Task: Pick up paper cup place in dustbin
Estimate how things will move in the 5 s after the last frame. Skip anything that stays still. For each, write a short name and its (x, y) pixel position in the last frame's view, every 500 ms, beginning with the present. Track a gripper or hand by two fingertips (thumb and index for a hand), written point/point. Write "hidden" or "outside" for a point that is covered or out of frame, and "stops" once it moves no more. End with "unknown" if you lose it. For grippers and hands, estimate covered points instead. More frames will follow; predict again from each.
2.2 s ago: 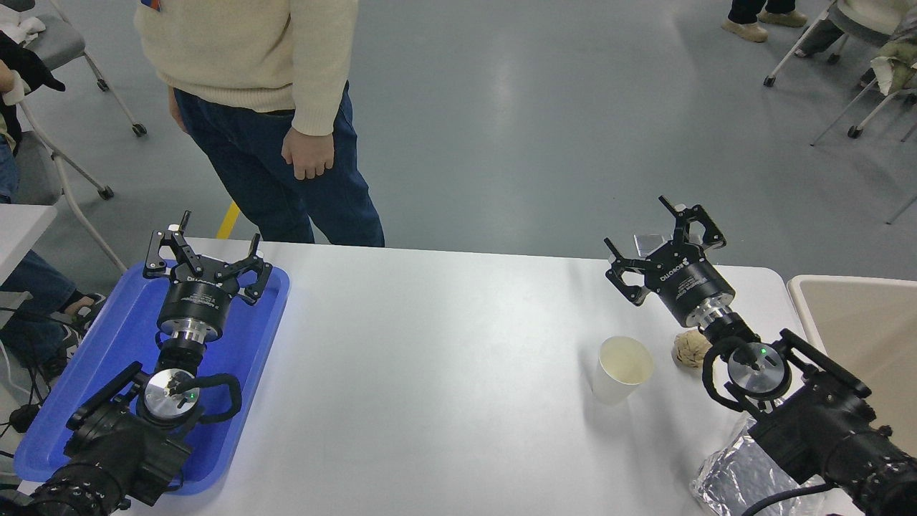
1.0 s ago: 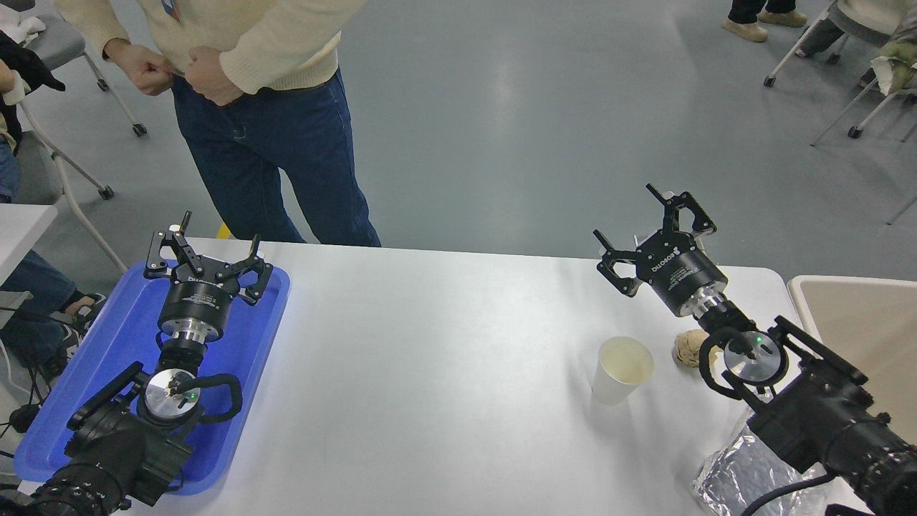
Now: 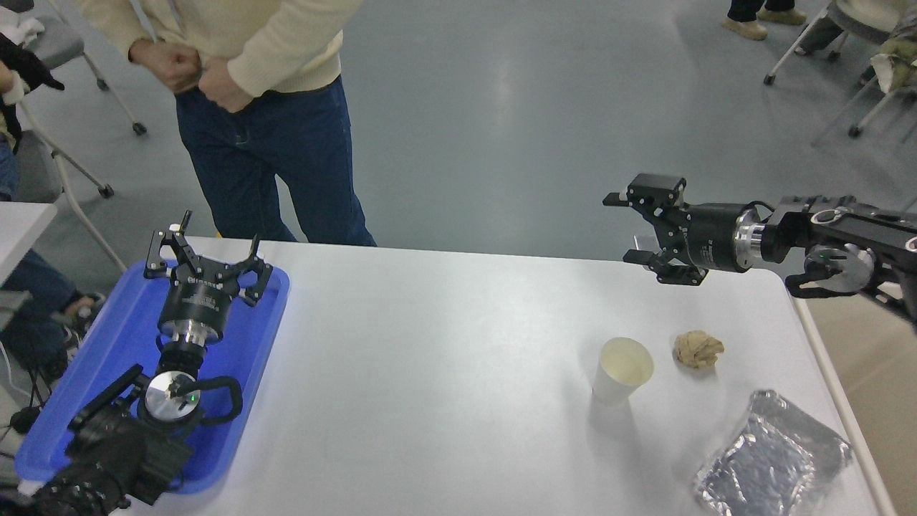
human hand on the left: (196, 59)/(193, 72) (182, 124)/(174, 131) (150, 135)/(141, 142) (148, 136)/(140, 142) (113, 74)/(103, 79) (87, 64)/(79, 70) outside outside outside outside outside
human hand on the right: (203, 70)/(203, 89) (306, 138)/(317, 151) (249, 146)/(259, 159) (231, 146)/(241, 160) (196, 84)/(208, 103) (211, 98)/(226, 113) (246, 122)/(257, 128) (284, 120)/(292, 119) (290, 121)/(299, 121) (257, 106)/(265, 111) (205, 72)/(214, 79)
robot's right gripper: (606, 209)/(628, 259) (650, 281)/(704, 304) (696, 309)/(765, 316) (676, 322)/(752, 316) (656, 323)/(733, 319) (631, 298)/(701, 296) (644, 306)/(706, 301) (634, 333)/(691, 327) (624, 357)/(677, 350) (631, 367)/(667, 360) (646, 363)/(646, 363)

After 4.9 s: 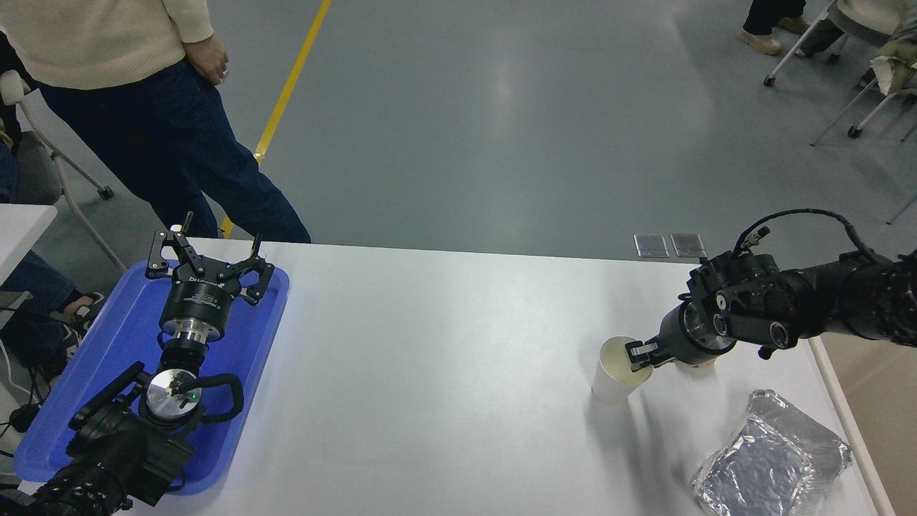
white paper cup: (620, 368) (628, 350) (669, 300) (694, 275) (711, 264) (721, 248) (775, 250) (913, 281) hidden hidden (908, 360)
human hand on the left: outside outside outside outside outside outside outside outside (39, 115)/(44, 129) (32, 43)/(43, 60) outside
human hand on the right: (208, 76)/(216, 83) (188, 48)/(202, 56) (181, 65)/(192, 73) (228, 77)/(236, 86) (304, 85)/(307, 93) (308, 58)/(310, 68) (271, 84)/(274, 94) (209, 109)/(217, 120) (232, 77)/(238, 89) (242, 20)/(251, 30) outside
robot's right gripper: (646, 363)/(646, 363) (649, 346)/(649, 346) (693, 295)/(693, 295) (727, 259)/(727, 259) (737, 256)/(737, 256) (747, 238)/(747, 238) (816, 237)/(816, 237) outside outside outside outside

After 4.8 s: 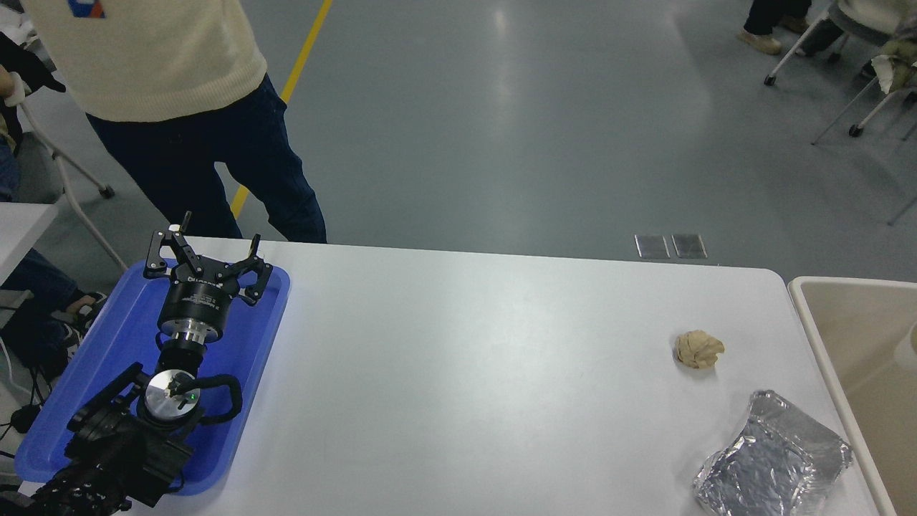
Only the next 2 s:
white paper cup: (913, 348) (901, 377) hidden hidden hidden
human hand on the right: outside outside (170, 26)/(175, 39) (164, 17)/(171, 29) (183, 14)/(191, 25)
robot's right gripper: outside (909, 375)/outside (901, 363)/outside (804, 302)/(859, 331) (734, 291)/(795, 296)

